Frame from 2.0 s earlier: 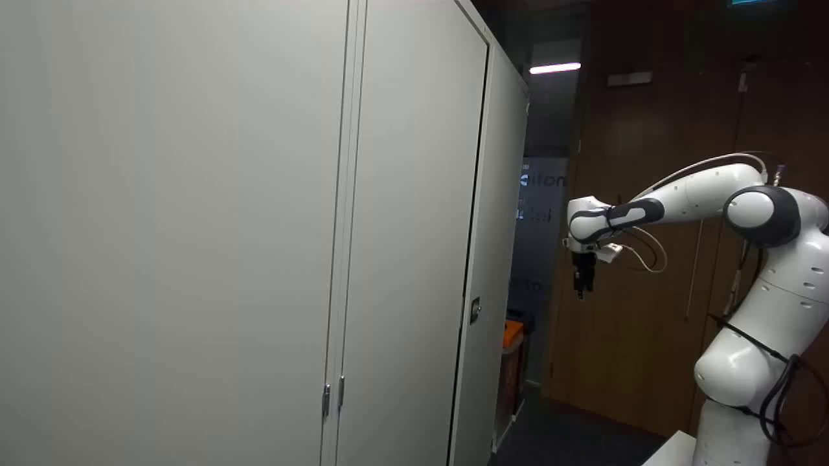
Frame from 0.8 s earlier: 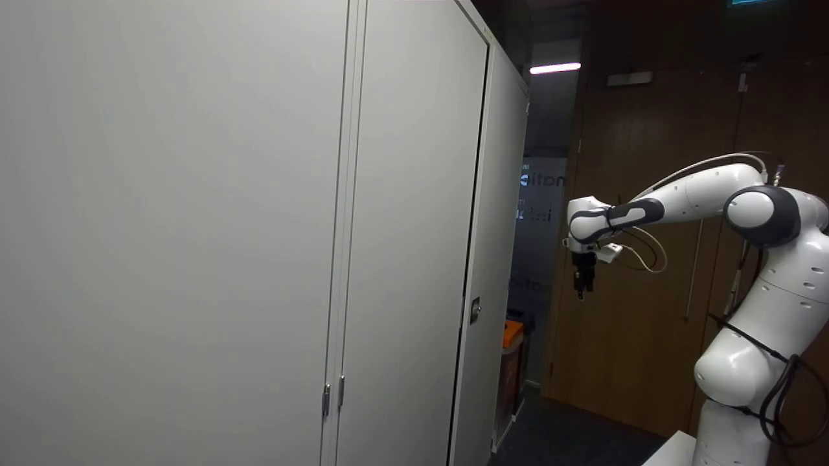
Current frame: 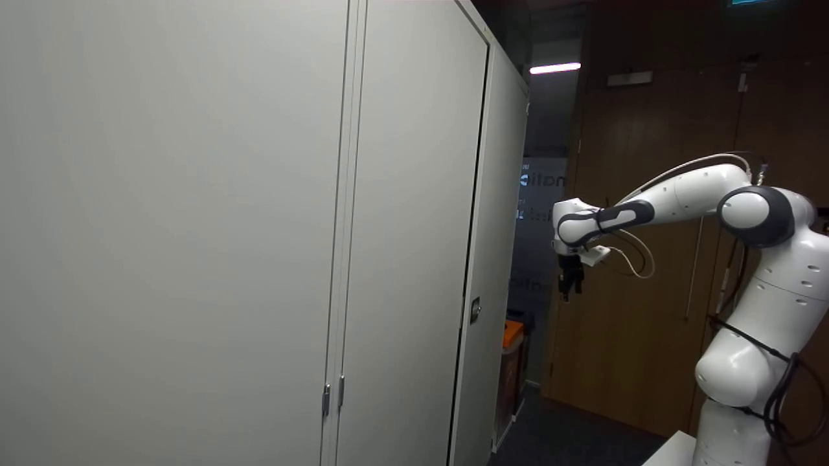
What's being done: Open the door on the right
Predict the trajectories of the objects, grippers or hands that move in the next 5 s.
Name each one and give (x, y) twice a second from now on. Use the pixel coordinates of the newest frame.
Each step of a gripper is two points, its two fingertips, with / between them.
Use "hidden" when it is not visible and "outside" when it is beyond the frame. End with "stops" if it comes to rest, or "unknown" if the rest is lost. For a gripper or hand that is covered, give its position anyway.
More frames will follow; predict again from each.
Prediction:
gripper: (577, 293)/(566, 302) (563, 285)/(551, 295) (547, 274)/(532, 284) (532, 264)/(518, 274) (518, 254)/(506, 265) (510, 246)/(497, 257) (498, 242)/(485, 253) (491, 239)/(478, 248) (487, 234)/(474, 243) (485, 230)/(471, 238) (485, 226)/(470, 234)

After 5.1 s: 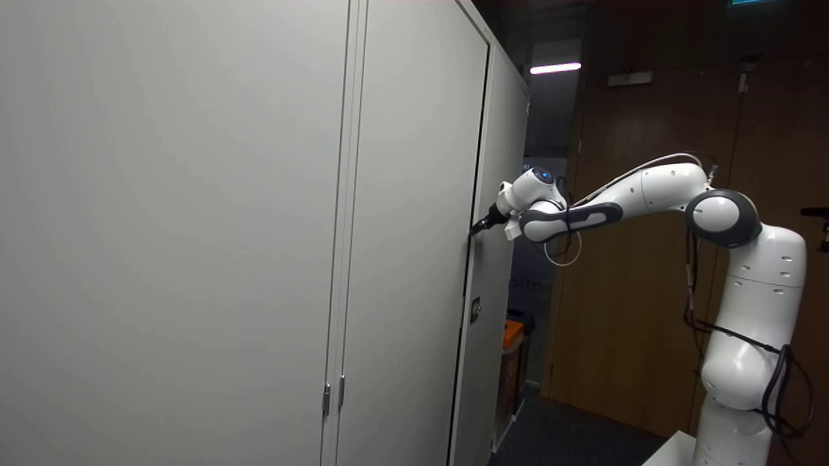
grey metal cabinet door: (491, 263) (491, 263) (491, 263) (491, 263) (492, 263) (492, 263) (497, 264) (502, 264) (507, 265) (514, 266) (523, 267)
gripper: (484, 226)/(469, 233) (486, 225)/(470, 232) (485, 225)/(470, 232) (486, 224)/(469, 232) (486, 225)/(469, 233) (488, 226)/(470, 232) (496, 227)/(476, 232) (505, 230)/(484, 233) (516, 233)/(494, 234) (529, 235)/(506, 235) (549, 237)/(525, 237)

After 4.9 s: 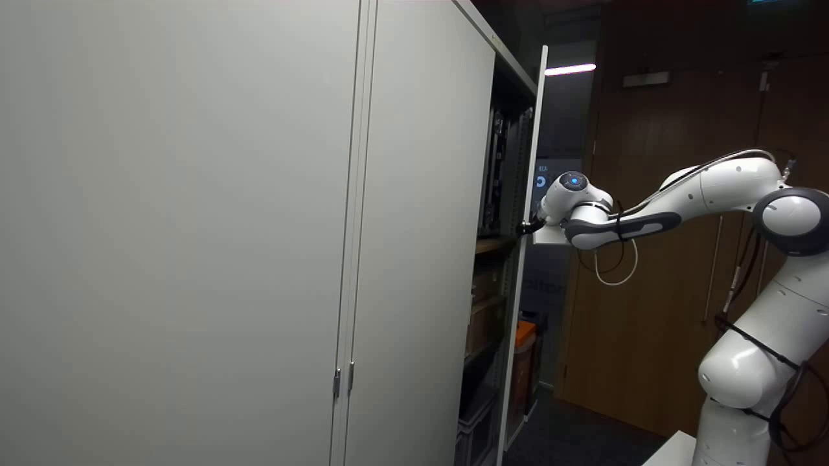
grey metal cabinet door: (521, 267) (529, 268) (538, 269) (547, 269) (555, 270) (562, 271) (566, 272) (569, 273) (572, 273) (575, 274) (579, 274)
gripper: (542, 236)/(518, 236) (566, 240)/(541, 239) (587, 243)/(560, 241) (607, 246)/(580, 243) (623, 249)/(595, 245) (636, 251)/(608, 246) (643, 253)/(615, 248) (648, 255)/(620, 251) (654, 257)/(625, 253) (659, 258)/(631, 254) (665, 260)/(636, 256)

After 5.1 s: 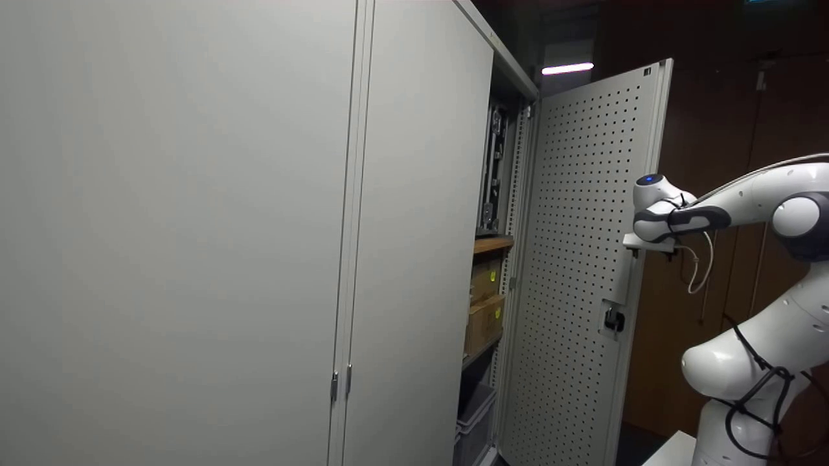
gripper: (665, 260)/(637, 256) (669, 262)/(640, 259) (725, 279)/(692, 281) (742, 285)/(708, 288) (714, 276)/(682, 283) (678, 260)/(650, 271) (664, 242)/(639, 254) (651, 235)/(627, 246) (651, 235)/(627, 246) (651, 235)/(627, 246) (660, 236)/(636, 247)

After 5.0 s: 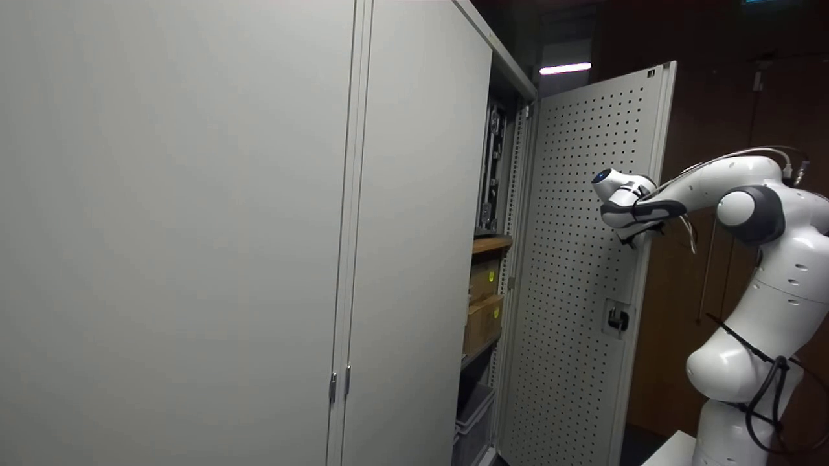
gripper: (660, 236)/(636, 247) (672, 238)/(647, 248) (677, 240)/(650, 248) (680, 245)/(653, 251) (683, 251)/(656, 254) (685, 253)/(657, 255) (685, 253)/(657, 255) (683, 254)/(655, 256) (678, 251)/(652, 257) (664, 242)/(638, 250) (630, 235)/(606, 245)

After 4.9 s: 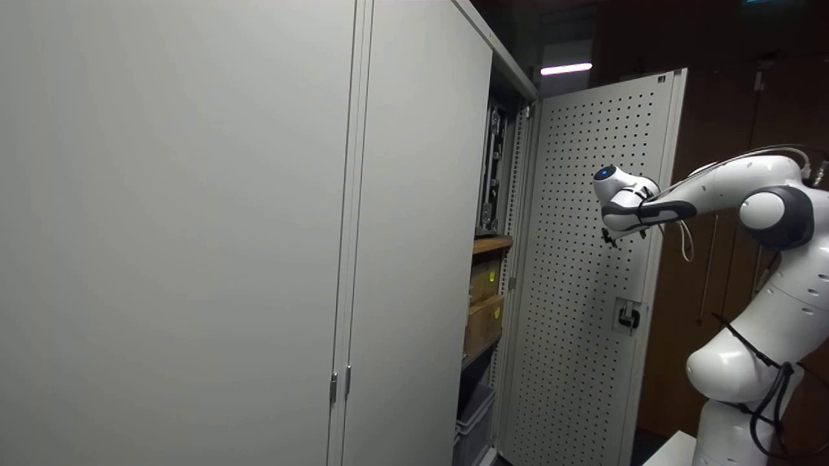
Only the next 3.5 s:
gripper: (640, 236)/(616, 245) (606, 235)/(584, 243) (589, 228)/(572, 235) (577, 222)/(565, 229) (563, 223)/(555, 228) (561, 225)/(552, 230) stops

